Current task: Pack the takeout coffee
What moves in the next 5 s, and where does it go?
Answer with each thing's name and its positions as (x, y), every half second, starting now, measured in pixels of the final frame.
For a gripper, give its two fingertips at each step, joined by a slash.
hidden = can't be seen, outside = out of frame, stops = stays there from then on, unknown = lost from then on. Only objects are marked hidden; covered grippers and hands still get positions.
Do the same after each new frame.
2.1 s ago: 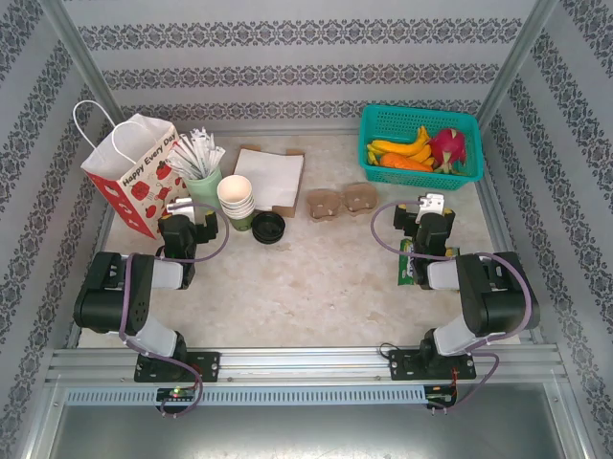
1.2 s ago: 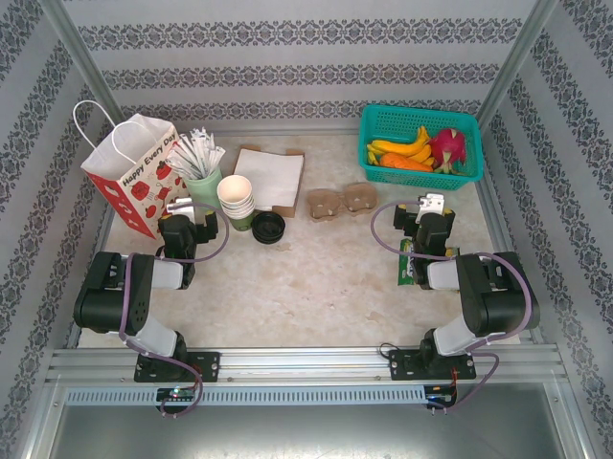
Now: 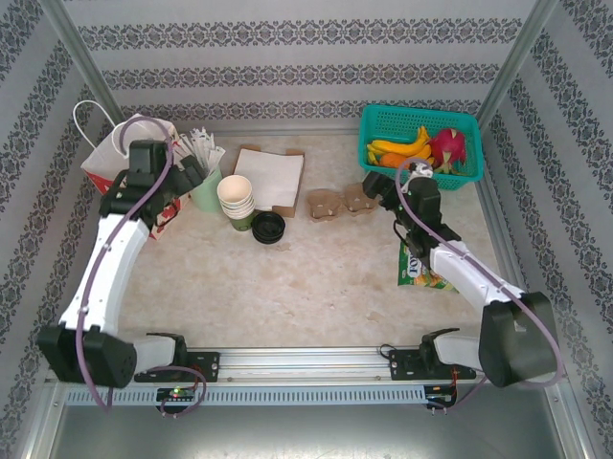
green paper cup: (236, 197) (236, 197) (236, 197) (235, 196) (232, 190) (229, 184) (237, 178) (252, 184) (285, 239) (295, 262) (297, 268)
robot's left gripper: (160, 189)/(193, 170) (204, 193)/(226, 187) (216, 194)/(220, 193) (219, 194)/(219, 194) (218, 190)/(218, 190) (212, 183)/(212, 183) (208, 164)/(208, 164) (235, 184)/(235, 184) (273, 233)/(274, 234) (284, 251)/(286, 252) (286, 254)/(291, 258)
robot's right gripper: (371, 176)/(397, 188) (336, 171)/(363, 179) (328, 174)/(355, 180) (329, 176)/(356, 182) (323, 179)/(352, 181) (318, 183)/(346, 180) (310, 190)/(336, 178) (326, 187)/(356, 182) (335, 192)/(362, 198) (331, 199)/(358, 206) (321, 201)/(349, 207)

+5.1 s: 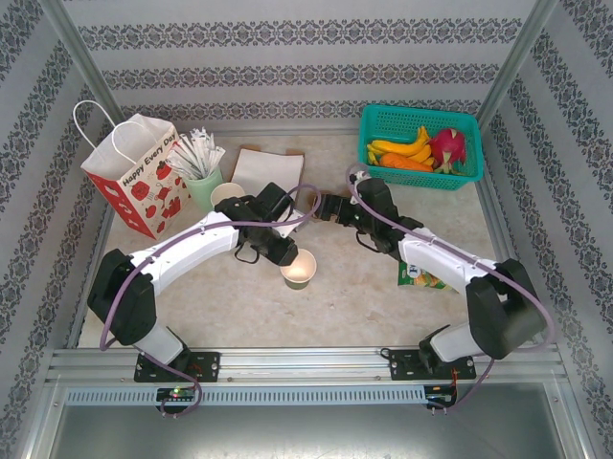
black cup lid: hidden (268, 226) (268, 226) (268, 226) (269, 226) (270, 221) (273, 210) (272, 196) (270, 186) (271, 184) (274, 173)
robot's left gripper: (285, 254)/(291, 258) (256, 222)/(286, 230) (197, 214)/(230, 197) (191, 224)/(221, 202) (193, 226)/(224, 206) (202, 227)/(232, 208) (220, 222)/(251, 208) (242, 214)/(266, 203) (256, 202)/(266, 198) (261, 197)/(264, 196) (260, 185)/(262, 185)
robot's right gripper: (318, 203)/(345, 208) (290, 212)/(311, 213) (277, 219)/(294, 219) (275, 224)/(287, 223) (280, 225)/(288, 224) (284, 220)/(289, 219) (286, 212)/(290, 211) (286, 194)/(291, 194) (286, 189)/(291, 190) (285, 189)/(290, 190) (286, 177)/(304, 181)

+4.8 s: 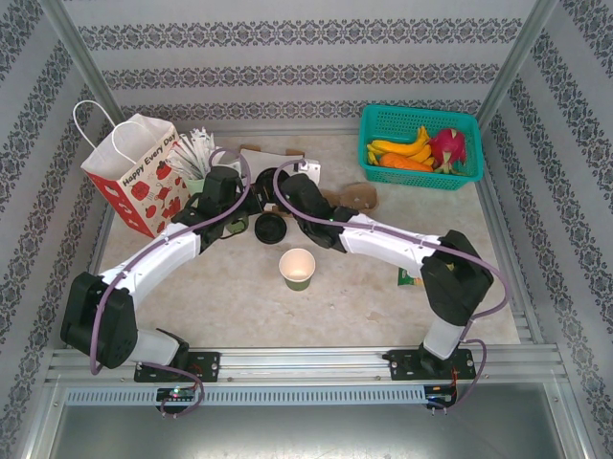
black cup lid: (272, 183) (278, 158) (288, 144) (292, 140) (293, 140) (294, 140) (297, 142) (315, 142) (309, 163) (302, 184) (296, 190)
robot's left gripper: (262, 194)/(264, 193) (258, 164)/(261, 165) (272, 143)/(274, 144) (275, 138)/(277, 139) (275, 140)/(277, 141) (277, 140)/(279, 142) (279, 143)/(282, 145) (250, 145)/(281, 161) (251, 152)/(274, 165) (273, 152)/(282, 170) (278, 172)/(279, 190)
robot's right gripper: (282, 186)/(293, 187) (305, 155)/(322, 168) (304, 131)/(306, 153) (291, 126)/(289, 142) (294, 123)/(292, 132) (295, 128)/(294, 129) (297, 130)/(297, 132) (314, 131)/(314, 132) (313, 162)/(313, 162) (302, 198)/(301, 197) (294, 206)/(293, 205)

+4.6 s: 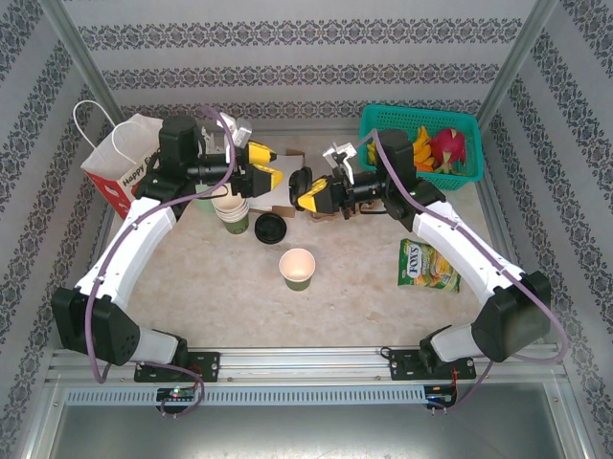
black cup lid: (301, 188) (295, 190) (290, 192) (286, 192) (285, 185) (276, 189) (280, 214) (285, 239) (289, 264) (294, 264) (295, 263)
robot's left gripper: (276, 157)/(282, 175) (278, 173)/(279, 191) (279, 181)/(279, 187) (279, 184)/(279, 184) (275, 176)/(275, 176) (263, 188)/(263, 188) (269, 225)/(270, 225) (277, 246)/(277, 246) (277, 262)/(277, 262) (281, 261)/(281, 261) (283, 262)/(283, 262)
robot's right gripper: (300, 202)/(300, 201) (292, 206)/(291, 205) (286, 209)/(286, 208) (286, 210)/(285, 208) (289, 203)/(301, 180) (328, 184)/(357, 191) (333, 212)/(356, 228) (315, 227)/(334, 241) (303, 238)/(322, 249) (296, 244)/(315, 254) (290, 244)/(308, 252)

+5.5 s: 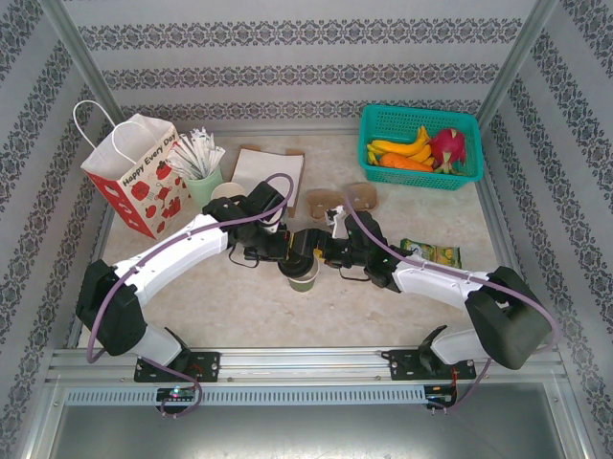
robot's right gripper: (290, 242)/(308, 251) (290, 242)/(309, 251) (298, 235)/(317, 243) (309, 246)/(329, 255) (307, 249)/(327, 257) (306, 251)/(326, 259) (306, 251)/(327, 259) (305, 254)/(325, 261) stops

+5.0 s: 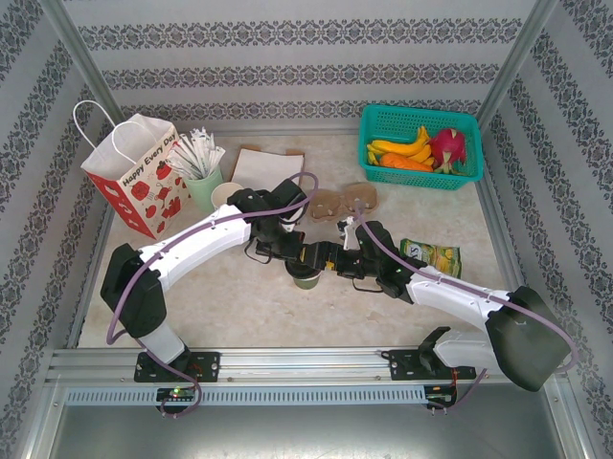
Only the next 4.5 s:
robot's right gripper: (302, 256)/(322, 262) (300, 256)/(319, 262) (320, 254)/(330, 258) (322, 260)/(325, 261) (323, 260)/(325, 261) (326, 262)/(332, 263) (326, 266)/(335, 267) (315, 270)/(325, 270) (317, 271)/(327, 270) (320, 268)/(331, 268)

